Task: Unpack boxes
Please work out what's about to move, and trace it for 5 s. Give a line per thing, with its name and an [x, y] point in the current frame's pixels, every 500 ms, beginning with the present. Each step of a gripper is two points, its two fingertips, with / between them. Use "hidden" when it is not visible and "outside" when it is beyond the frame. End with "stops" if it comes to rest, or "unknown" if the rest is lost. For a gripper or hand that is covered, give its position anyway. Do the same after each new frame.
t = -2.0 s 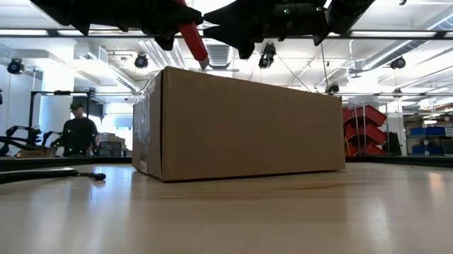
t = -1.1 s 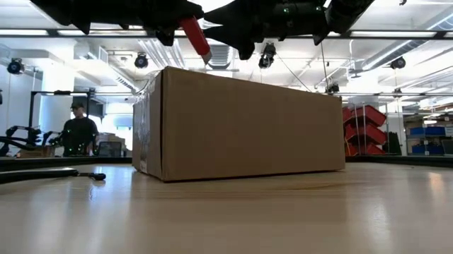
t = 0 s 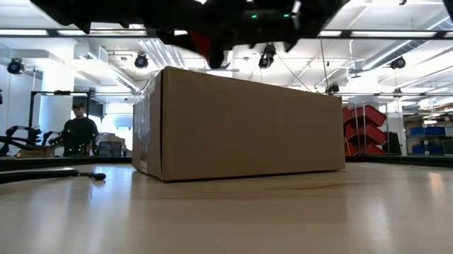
red box cutter: [195, 30] [195, 37] [179, 31] [163, 28] [150, 30] [138, 36] [121, 56] [111, 79] [113, 76] [123, 58] [130, 48]
robot's left gripper: [203, 12]/[202, 10] [202, 15]/[202, 12] [192, 16]/[191, 14] [173, 13]/[172, 11] [164, 17]/[163, 15] [154, 26]/[154, 24] [140, 56]/[140, 54] [129, 83]/[129, 80] [133, 74]/[132, 71] [138, 43]/[137, 39] [148, 41]/[147, 38]
robot's right gripper: [177, 21]/[177, 35] [157, 25]/[157, 39] [171, 33]/[171, 45] [184, 38]/[184, 50] [215, 26]/[214, 37] [239, 19]/[236, 30] [239, 22]/[236, 31] [238, 24]/[236, 33] [238, 25]/[236, 34] [232, 44]/[231, 50] [213, 68]/[213, 69]

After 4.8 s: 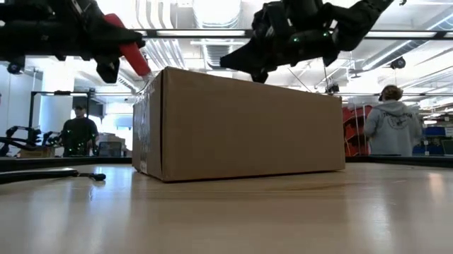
brown cardboard box: [234, 126] [232, 126] [231, 126] [229, 126] [219, 127] [211, 128] [210, 129] [209, 129] stops
red box cutter: [130, 47] [132, 50] [134, 53] [133, 55] [122, 53] [123, 51] [123, 51] [121, 50] [128, 42] [125, 49] [122, 49]
robot's left gripper: [144, 40]/[143, 37] [153, 43]/[152, 40] [156, 54]/[155, 52] [151, 61]/[151, 59] [143, 60]/[142, 57] [141, 57]/[141, 55] [142, 55]/[141, 53] [139, 60]/[139, 57] [145, 45]/[144, 43] [142, 63]/[142, 61] [141, 55]/[141, 53]
robot's right gripper: [220, 63]/[220, 64] [206, 76]/[206, 76] [207, 79]/[207, 79] [210, 91]/[210, 91] [211, 96]/[211, 96] [212, 97]/[212, 97] [214, 125]/[214, 125] stops

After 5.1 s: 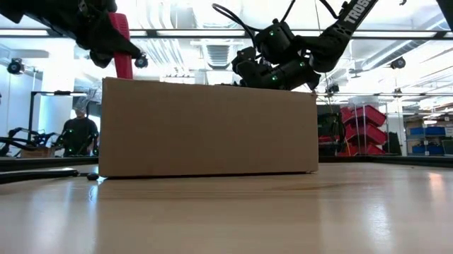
red box cutter: [121, 49] [123, 52] [125, 52] [130, 46] [132, 32] [129, 37] [125, 35] [117, 28] [108, 34] [106, 47] [106, 56]
robot's left gripper: [141, 56]/[140, 55] [141, 64]/[141, 62] [143, 62]/[142, 60] [148, 47]/[148, 45] [149, 29]/[149, 27] [146, 31]/[145, 29] [143, 29]/[142, 27] [132, 26]/[132, 23] [125, 34]/[125, 32] [118, 46]/[119, 44] [117, 53]/[118, 50]

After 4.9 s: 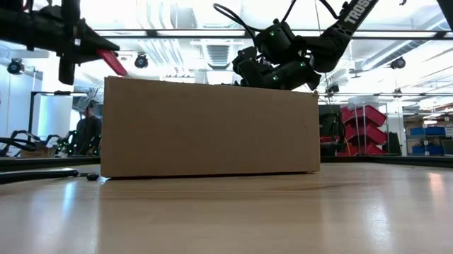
red box cutter: [106, 56] [105, 59] [105, 61] [105, 70] stops
robot's left gripper: [118, 52]/[118, 49] [116, 56]/[116, 54] [115, 60]/[116, 57] [115, 68]/[116, 66] stops
robot's right gripper: [213, 122]/[213, 122] [213, 122]/[213, 122] [216, 124]/[216, 124] [215, 121]/[215, 121] [210, 114]/[210, 114] [204, 103]/[204, 103] [204, 72]/[204, 72] [225, 63]/[225, 63] [231, 64]/[231, 64] [230, 59]/[230, 59] [231, 61]/[231, 61]

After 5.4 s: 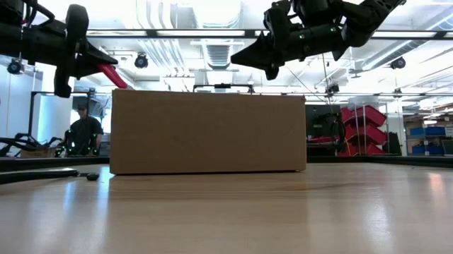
red box cutter: [107, 70] [108, 70] [110, 73] [110, 73] [109, 73] [107, 73] [107, 68] [108, 49] [107, 81] [105, 87] [105, 84]
robot's left gripper: [116, 67]/[117, 64] [116, 67]/[117, 65] [119, 70]/[120, 68] [120, 71]/[121, 68] [118, 72]/[119, 69] [116, 72]/[117, 70] [118, 74]/[119, 71] [123, 40]/[123, 38] [119, 87]/[120, 84] [117, 89]/[118, 87] [115, 84]/[116, 81]
robot's right gripper: [231, 61]/[231, 61] [230, 64]/[230, 64] [230, 64]/[230, 64] [230, 64]/[230, 64] [230, 65]/[230, 65] [232, 68]/[232, 68] [229, 83]/[229, 83] [228, 82]/[228, 82] [227, 78]/[227, 78] [226, 79]/[226, 79] [225, 74]/[225, 74]

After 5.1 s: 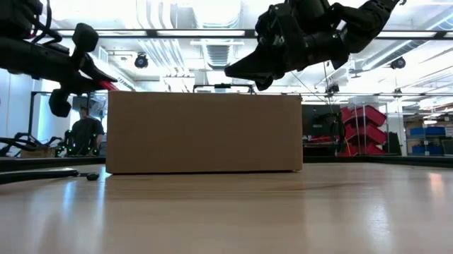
brown cardboard box: [203, 133] [207, 132] [212, 132] [212, 132] [212, 132] [209, 133] [207, 134] [209, 134] [209, 134] [203, 135] [197, 134]
red box cutter: [105, 84] [106, 85] [108, 86] [108, 86] [108, 85] [109, 86] [109, 86] [110, 86] [111, 86] [115, 85] [118, 82]
robot's left gripper: [115, 85]/[116, 83] [118, 90]/[119, 87] [121, 89]/[122, 87] [121, 90]/[122, 87] [121, 90]/[122, 87] [120, 89]/[122, 86] [120, 89]/[121, 86] [122, 89]/[123, 86] [123, 89]/[124, 86] [122, 84]/[123, 81] [127, 77]/[127, 75]
robot's right gripper: [225, 75]/[225, 75] [219, 98]/[219, 98] [209, 92]/[209, 92] [202, 66]/[202, 66] [208, 74]/[208, 74] [210, 94]/[210, 94] [195, 109]/[195, 109] [186, 99]/[186, 99] [176, 99]/[176, 99] [185, 112]/[185, 112] [193, 105]/[193, 105]

